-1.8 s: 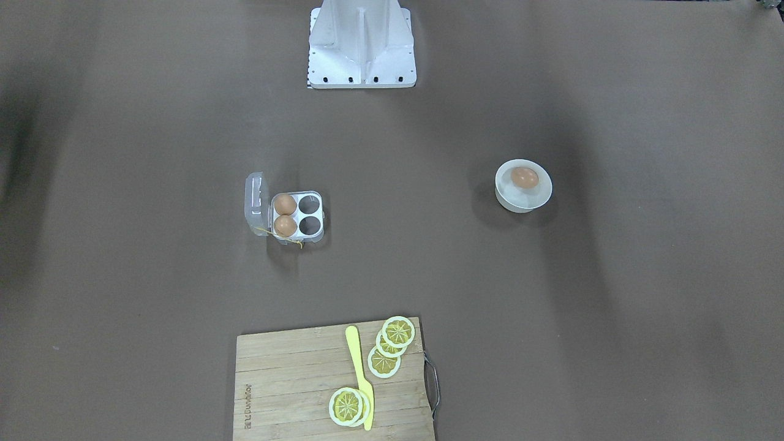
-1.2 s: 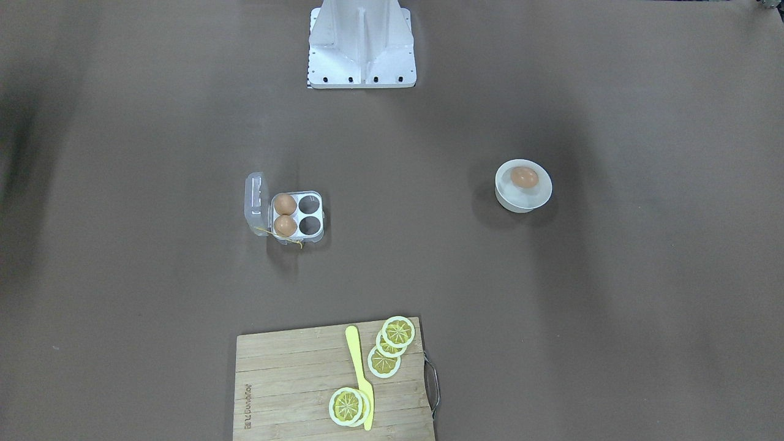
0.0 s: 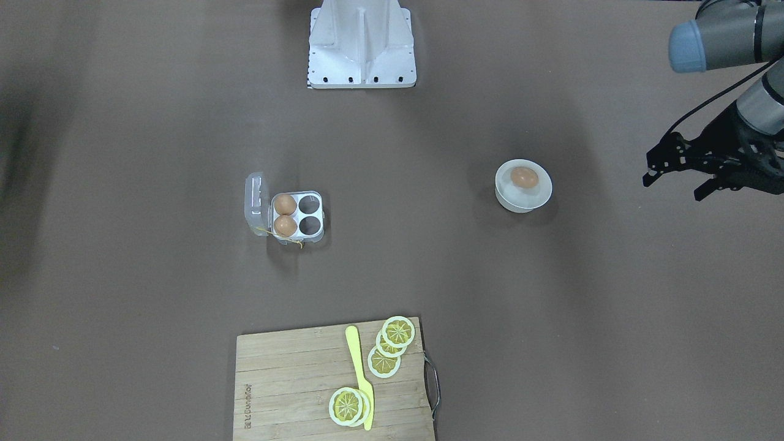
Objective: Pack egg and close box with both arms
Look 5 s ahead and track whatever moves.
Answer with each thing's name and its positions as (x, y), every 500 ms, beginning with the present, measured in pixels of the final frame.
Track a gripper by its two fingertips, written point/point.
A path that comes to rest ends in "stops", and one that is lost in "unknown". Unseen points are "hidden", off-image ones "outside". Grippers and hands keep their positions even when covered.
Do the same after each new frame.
robot's left gripper: (696, 198)/(648, 184) (653, 198)/(606, 186) (603, 195)/(559, 184) (568, 188)/(526, 176) (554, 185)/(518, 174) (543, 186)/(510, 175) (543, 186)/(511, 176) (541, 184)/(509, 174) stops

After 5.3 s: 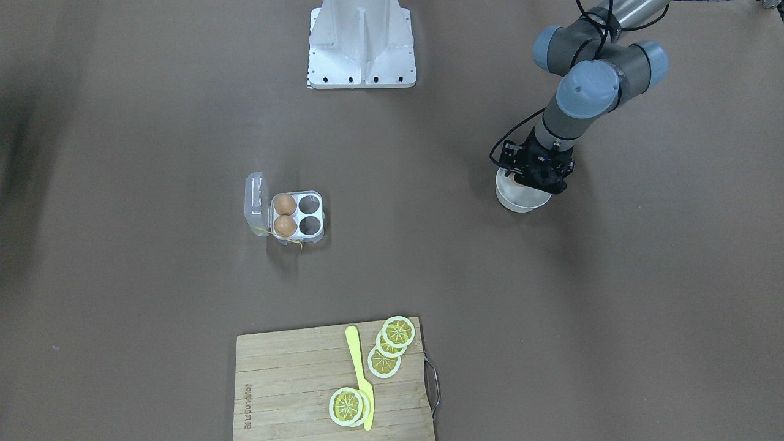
brown egg: (524, 178) (524, 178) (524, 178) (524, 177) (522, 174) (508, 179) (473, 195) (437, 206) (400, 211) (363, 215) (337, 218)
robot's left gripper: (537, 183)/(508, 174) (537, 184)/(509, 175) (537, 185)/(510, 176) (536, 184)/(509, 176) (533, 181)/(507, 172) (515, 190)/(487, 179) (480, 208)/(449, 197) (443, 224)/(412, 212) (397, 229)/(366, 216) (364, 229)/(333, 217) (348, 227)/(317, 214)

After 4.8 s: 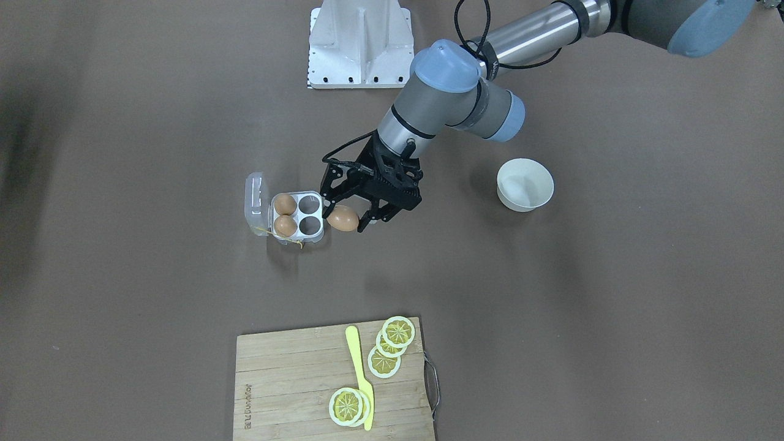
brown egg: (343, 218) (329, 217) (316, 216) (311, 217) (310, 213) (310, 216) (310, 223) stops
robot's left gripper: (357, 228)/(326, 216) (337, 225)/(306, 213) (327, 227)/(297, 215) (325, 226)/(296, 215) (324, 222)/(295, 211) (322, 218)/(292, 206) (329, 218)/(287, 202) (331, 219)/(289, 202) (388, 226)/(346, 207) (500, 224)/(454, 208) (615, 217)/(565, 203)

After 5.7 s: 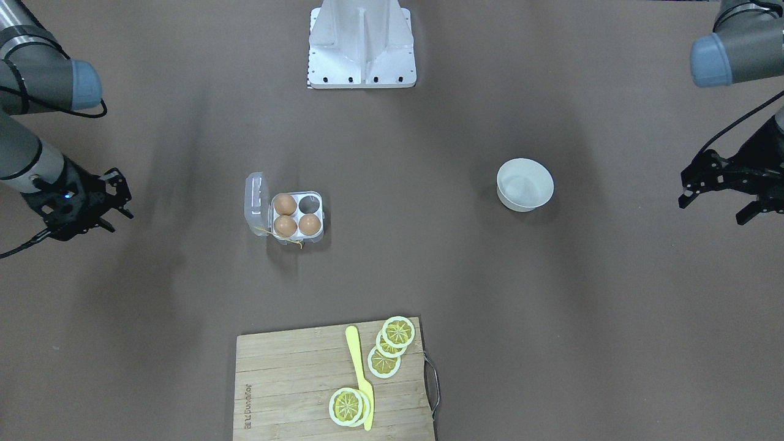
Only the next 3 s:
robot's left gripper: (734, 221)/(680, 206) (762, 213)/(709, 197) (771, 208)/(718, 193) (769, 205)/(717, 190) (772, 205)/(720, 189) (782, 200)/(731, 185) outside/(768, 178)
robot's right gripper: (130, 218)/(113, 230) (190, 212)/(183, 219) (241, 193)/(236, 199) (269, 185)/(263, 191) (277, 176)/(257, 199) (208, 197)/(165, 230) (79, 235)/(18, 261)

